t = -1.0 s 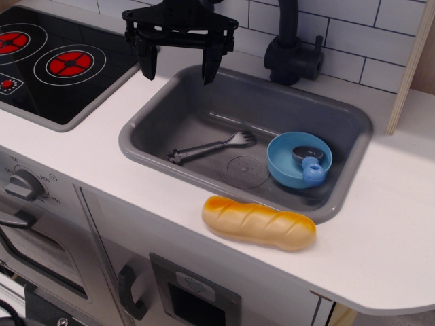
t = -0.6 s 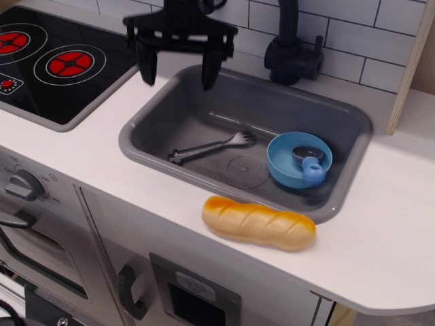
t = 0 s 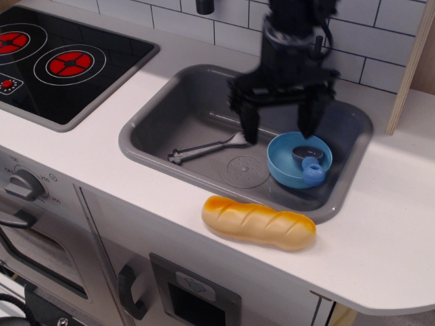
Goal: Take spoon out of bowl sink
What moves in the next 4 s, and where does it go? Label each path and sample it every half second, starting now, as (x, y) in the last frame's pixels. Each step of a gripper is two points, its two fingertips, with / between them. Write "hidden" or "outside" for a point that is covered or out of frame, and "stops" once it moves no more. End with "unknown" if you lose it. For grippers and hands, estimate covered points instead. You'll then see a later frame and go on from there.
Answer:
spoon with blue handle: (311, 165) (311, 165) (311, 165) (316, 163) (323, 151) (283, 114) (220, 126) (207, 150) (204, 162)
gray plastic fork: (212, 147) (212, 147) (212, 147) (212, 147) (212, 147) (212, 147) (212, 147) (215, 151) (220, 157)
black robot gripper: (251, 144)/(307, 138) (269, 162)/(320, 154) (287, 179)/(334, 170) (307, 178)/(332, 171) (313, 166)/(338, 159) (271, 132)/(297, 125) (208, 141)/(234, 137) (191, 162)/(226, 160) (184, 170)/(233, 169)

